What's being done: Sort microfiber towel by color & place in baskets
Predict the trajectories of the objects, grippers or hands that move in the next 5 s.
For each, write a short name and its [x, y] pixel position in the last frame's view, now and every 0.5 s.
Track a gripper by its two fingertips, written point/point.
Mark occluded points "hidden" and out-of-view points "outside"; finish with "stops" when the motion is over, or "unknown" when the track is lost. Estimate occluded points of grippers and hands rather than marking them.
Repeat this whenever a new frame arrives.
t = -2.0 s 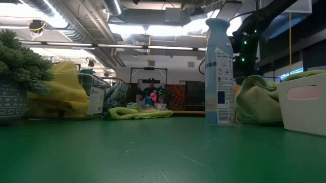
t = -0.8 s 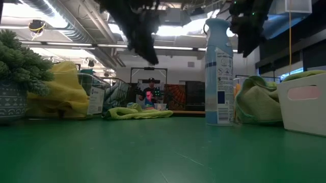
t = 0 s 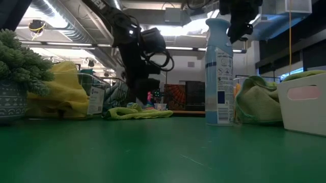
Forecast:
lime green microfiber towel: [139, 113] [139, 113] [139, 113] [139, 113] [145, 113] [156, 107] [169, 91] [181, 71] [190, 56] [195, 47] [197, 43]
robot's left gripper: [142, 99]/[146, 103] [145, 107]/[150, 108] [145, 107]/[150, 107] [142, 121]/[147, 123] [148, 116]/[148, 116] [162, 96]/[162, 96] [169, 65]/[169, 65] [180, 37]/[180, 37] [188, 19]/[188, 19] [199, 9]/[199, 9] [199, 8]/[200, 7]
robot's right gripper: [229, 32]/[231, 39] [229, 25]/[229, 34] [229, 24]/[230, 33] [230, 24]/[230, 33] [230, 24]/[230, 33] [230, 24]/[230, 33] [228, 24]/[228, 32] [204, 10]/[203, 17] [198, 10]/[198, 15] [197, 10]/[197, 14] [198, 13]/[198, 13]

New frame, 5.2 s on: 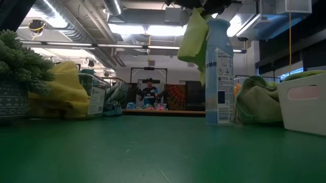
lime green microfiber towel: [198, 42] [228, 23] [276, 44] [280, 72] [276, 84] [277, 89] [278, 93] [277, 91] [276, 87] [275, 86] [273, 85]
robot's left gripper: [198, 7]/[200, 6] outside outside outside outside outside outside outside outside outside [83, 6]/[81, 2]
robot's right gripper: [198, 12]/[198, 13] outside [264, 11]/[264, 12] [259, 63]/[259, 63] [259, 86]/[259, 87] [275, 105]/[275, 105] [275, 105]/[275, 106] [277, 104]/[276, 107] [270, 79]/[270, 83] [261, 46]/[261, 51] [264, 54]/[265, 56]

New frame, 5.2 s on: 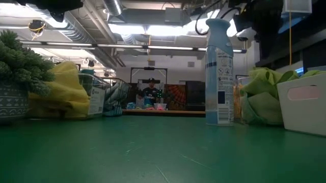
robot's left gripper: [84, 4]/[81, 0] [89, 15]/[87, 12] [90, 15]/[88, 12] [90, 15]/[88, 12] [90, 15]/[88, 12] [90, 15]/[88, 12] [93, 26]/[91, 23] [93, 39]/[92, 38] [93, 47]/[92, 45] stops
robot's right gripper: [266, 50]/[266, 53] [286, 53]/[282, 57] [298, 86]/[295, 85] [311, 79]/[306, 78] [299, 43]/[293, 45] [268, 4]/[266, 8] [253, 2]/[250, 9] [259, 20]/[255, 27] [262, 29]/[256, 36] [262, 46]/[256, 51] [260, 62]/[256, 68]

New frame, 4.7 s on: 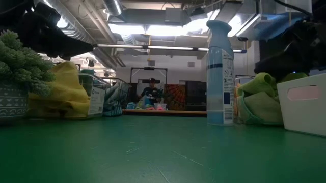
robot's left gripper: [93, 48]/[92, 47] [93, 48]/[92, 47] [92, 41]/[90, 40] [87, 27]/[85, 24] stops
robot's right gripper: [260, 62]/[256, 67] [260, 62]/[256, 68] [258, 52]/[255, 58] [257, 42]/[254, 49] [258, 39]/[255, 47] stops

